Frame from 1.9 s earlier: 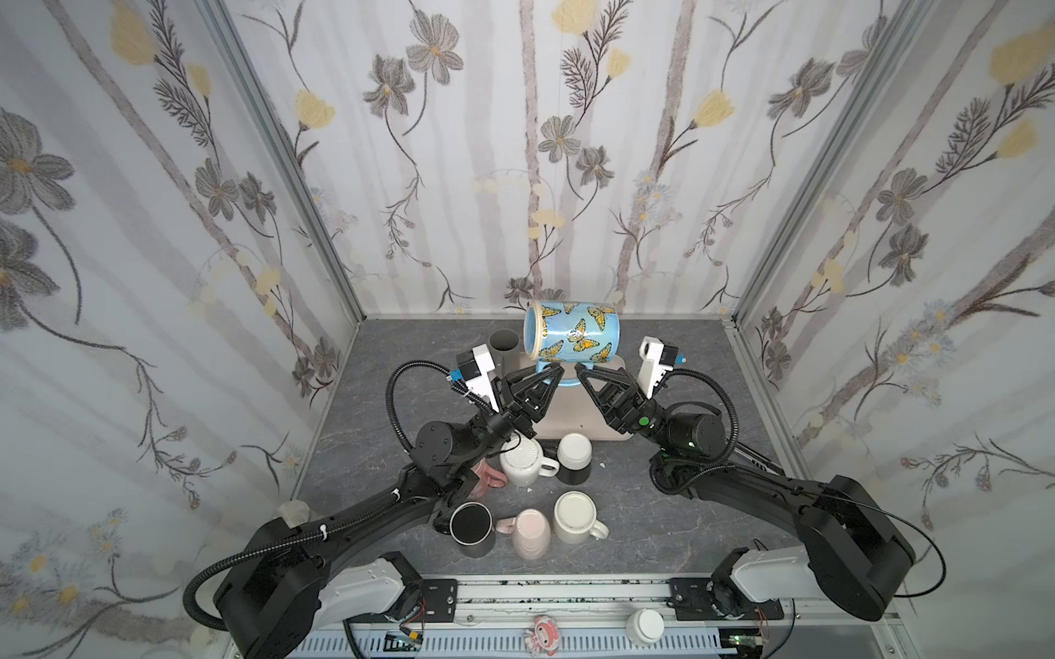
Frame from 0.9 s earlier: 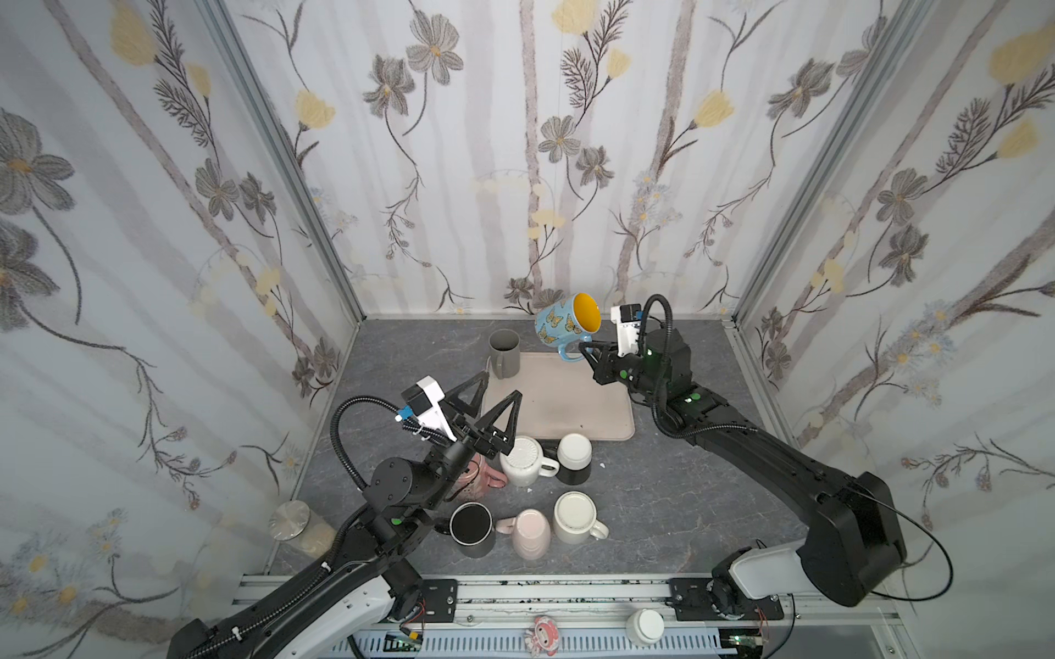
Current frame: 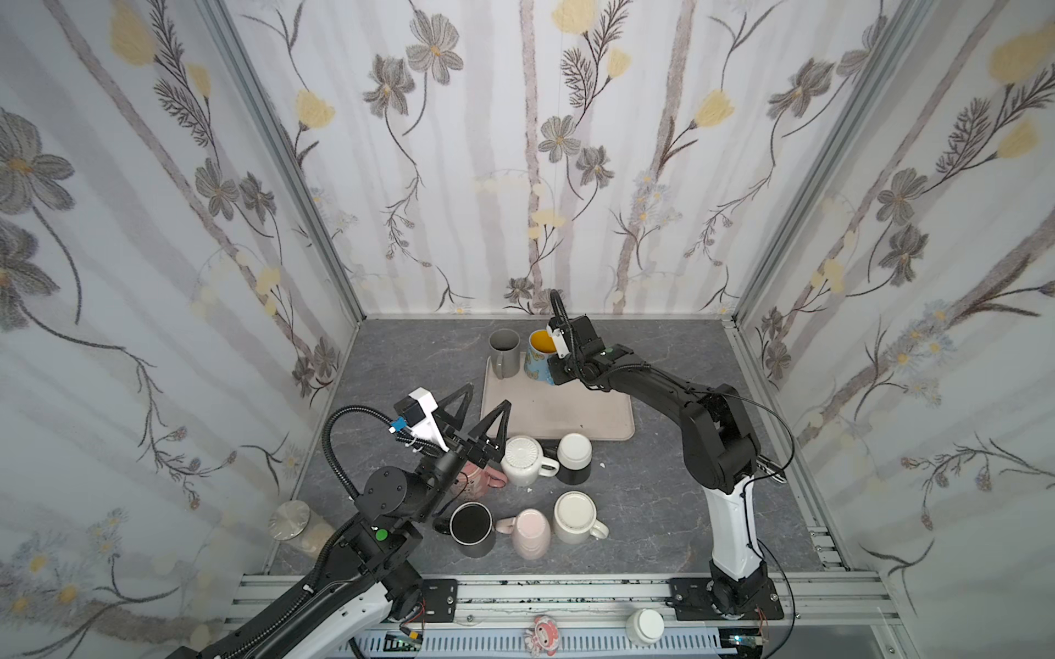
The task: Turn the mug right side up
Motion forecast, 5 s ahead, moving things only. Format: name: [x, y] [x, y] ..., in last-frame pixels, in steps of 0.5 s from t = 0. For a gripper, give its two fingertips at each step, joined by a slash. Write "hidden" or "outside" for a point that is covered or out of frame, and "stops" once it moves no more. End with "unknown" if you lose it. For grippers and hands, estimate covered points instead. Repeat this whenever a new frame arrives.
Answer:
white mug with red interior: [577, 517] [577, 517] [577, 517] [577, 517] [577, 517] [577, 517] [576, 517] [573, 517] [573, 515] [579, 519] [583, 493]
left gripper: [470, 386]/[508, 402] [468, 387]/[506, 404] [473, 387]/[511, 404] [478, 391]/[515, 405] [485, 397]/[520, 410] [488, 401]/[523, 412] stops
right gripper: [556, 366]/[551, 369] [552, 366]/[547, 369] [554, 364]/[546, 369] [571, 373]/[560, 378] [591, 431]/[580, 439] [602, 490]/[589, 501] [602, 518]/[590, 530] [597, 526]/[586, 537] [594, 529]/[588, 534] [599, 535]/[594, 540] [601, 513]/[596, 518]

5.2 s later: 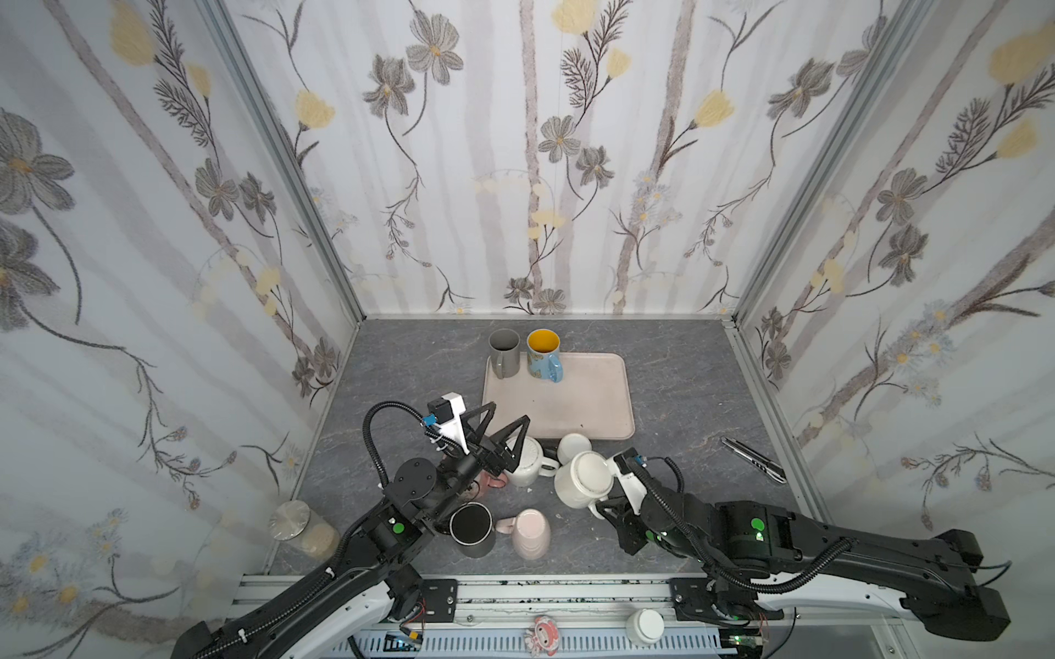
white mug with red interior: [584, 481] [583, 408] [571, 368] [560, 375] [552, 377] [553, 371] [534, 363] [510, 377] [501, 396] stops
left gripper: [493, 404]/[527, 417] [508, 404]/[537, 420] [534, 404]/[551, 419] [550, 404]/[556, 413] [552, 405]/[556, 412] [547, 398]/[552, 404] [526, 384]/[532, 388] [505, 394]/[511, 396] [498, 414]/[505, 415] stops
right gripper: [602, 502]/[597, 507] [596, 432]/[590, 437] [584, 395]/[577, 400] [574, 401]/[568, 407] [567, 403]/[559, 409] [576, 403]/[567, 414] [592, 407]/[582, 422] [601, 409]/[588, 423] [607, 409]/[594, 423] stops

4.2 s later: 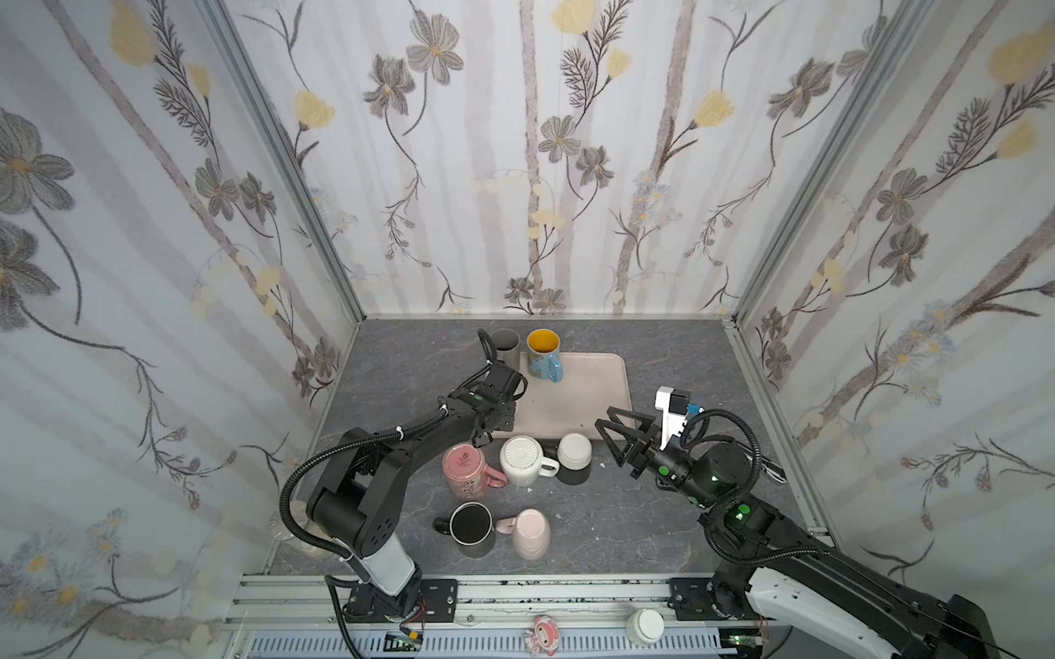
black mug with white base: [574, 458] [574, 458] [574, 458] [574, 458] [572, 459] [580, 458] [593, 455] [604, 453] [606, 453] [610, 454] [615, 455]
left gripper: [496, 418]/[504, 420] [495, 412]/[507, 414] [493, 406]/[510, 408] [491, 400]/[513, 402] [498, 398]/[520, 397] [511, 402]/[532, 401] [526, 411]/[547, 411] [551, 424]/[565, 429] [589, 449]/[587, 470] [600, 465]/[597, 485] [608, 470]/[600, 488]
right gripper: [608, 409]/[597, 422] [609, 409]/[596, 422] [610, 409]/[596, 423] [612, 409]/[595, 423] [588, 426]/[568, 435] [585, 437]/[564, 444] [595, 442]/[575, 450] [609, 444]/[591, 449] [634, 432]/[620, 428] [646, 426]/[635, 419] [651, 426]/[640, 417]

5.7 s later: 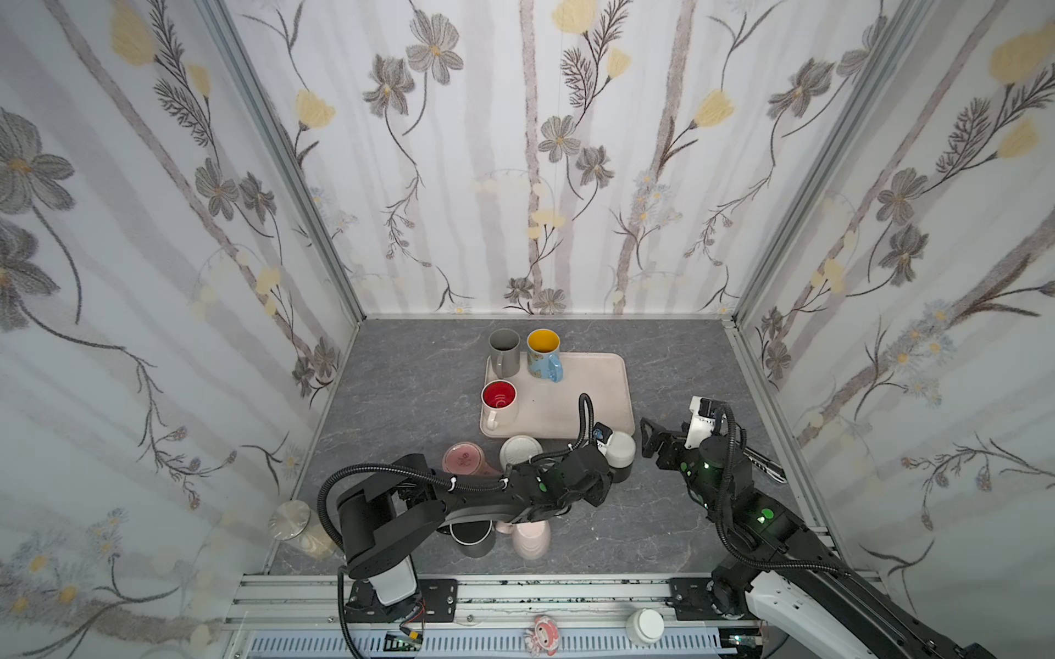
black mug with white base: [617, 456] [617, 456] [615, 453] [612, 448] [603, 423] [583, 378] [563, 358] [555, 356] [555, 358] [567, 366] [579, 374]
left gripper: [600, 471]/[593, 488] [603, 473]/[598, 484] [602, 472]/[599, 478] [598, 467]/[597, 473] [586, 443]/[588, 449] [566, 393]/[572, 398] [549, 379]/[555, 382] [542, 377]/[548, 381] [536, 379]/[544, 383] [519, 387]/[537, 394] [503, 395]/[529, 405]
right gripper: [653, 428]/[643, 420] [653, 428]/[642, 420] [653, 428]/[642, 419] [657, 425]/[642, 419] [663, 416]/[632, 419] [627, 407]/[610, 414] [586, 402]/[579, 412] [572, 387]/[566, 393] [563, 385]/[557, 390] [576, 390]/[570, 395] [589, 394]/[584, 399]

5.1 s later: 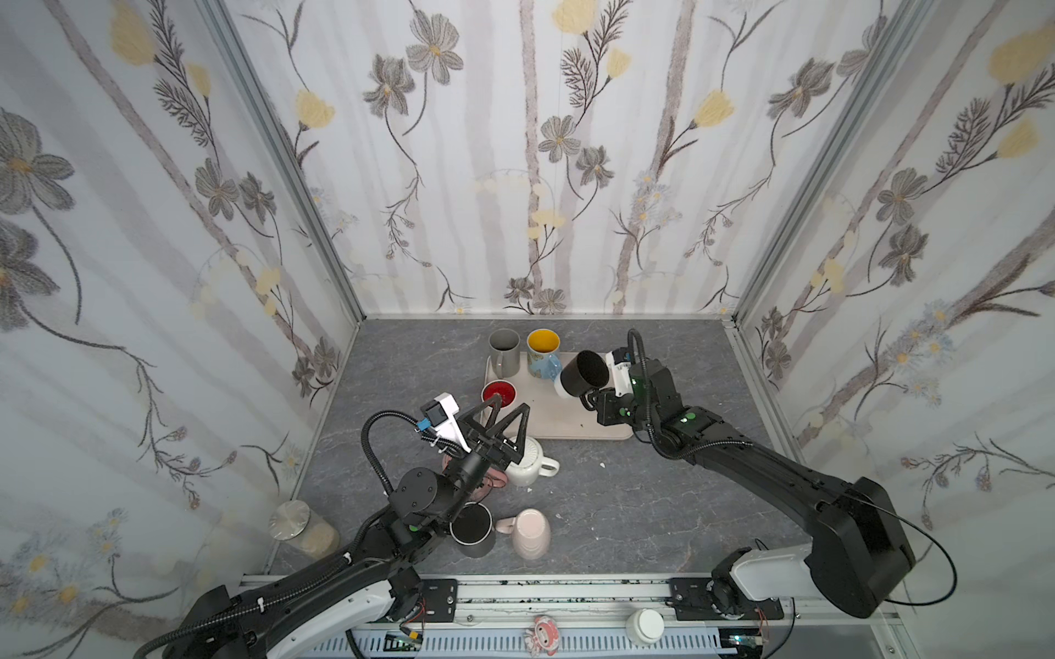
left gripper: [499, 397]/[527, 407] [489, 403]/[518, 412] [487, 405]/[518, 414] [486, 406]/[518, 414] [486, 407]/[518, 414] [486, 407]/[518, 414] [480, 411]/[512, 416] [473, 415]/[506, 418] stops
right gripper: [592, 395]/[587, 400] [601, 385]/[596, 388] [594, 376]/[589, 379] [593, 373]/[588, 376] [593, 370]/[586, 375] [597, 366]/[584, 372] [576, 418]/[560, 428] [554, 478]/[537, 491] [551, 461]/[537, 470] [548, 468]/[538, 478] [547, 472]/[542, 477]

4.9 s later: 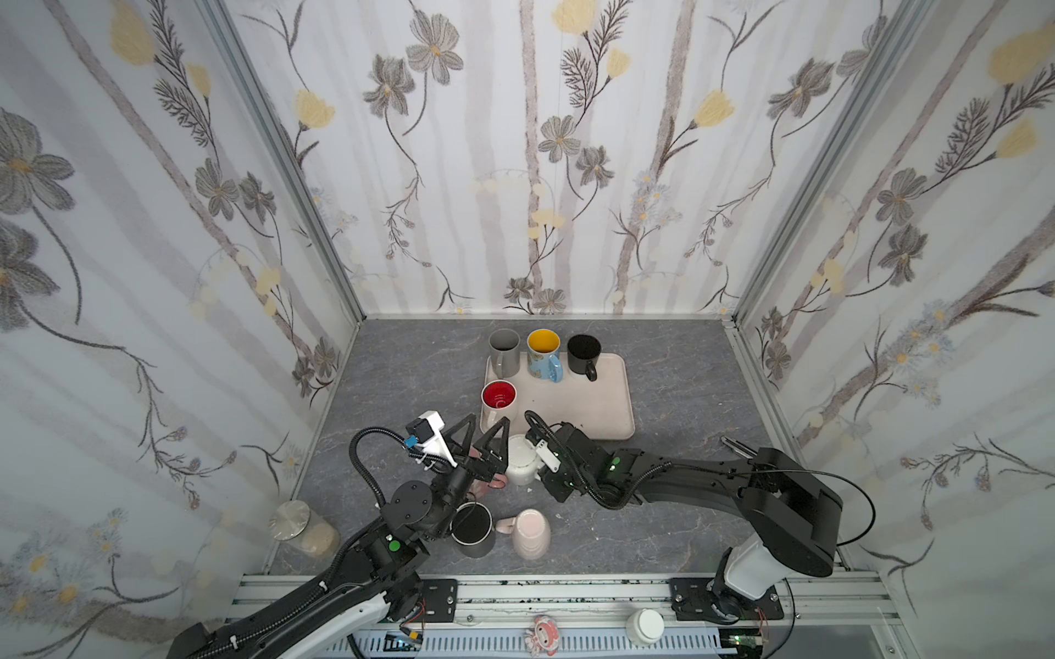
plain white mug: [523, 460] [536, 460] [571, 423] [582, 373] [569, 373] [562, 378] [561, 380] [563, 375] [564, 391] [548, 403] [542, 405]
left gripper: [473, 417]/[506, 418] [476, 417]/[511, 420] [500, 417]/[533, 426] [530, 417]/[556, 432] [554, 407]/[567, 423] [559, 409]/[567, 415] [559, 410]/[566, 415] [556, 402]/[563, 407] [553, 413]/[559, 417] [545, 424]/[552, 425] [539, 425]/[546, 427]
right gripper: [546, 471]/[541, 476] [557, 474]/[552, 479] [588, 443]/[583, 447] [596, 400]/[591, 405] [587, 401]/[580, 407] [582, 407]/[575, 412] [580, 408]/[572, 413] [606, 399]/[598, 406] [623, 401]/[613, 407] [637, 406]/[627, 411] [646, 409]/[636, 412]

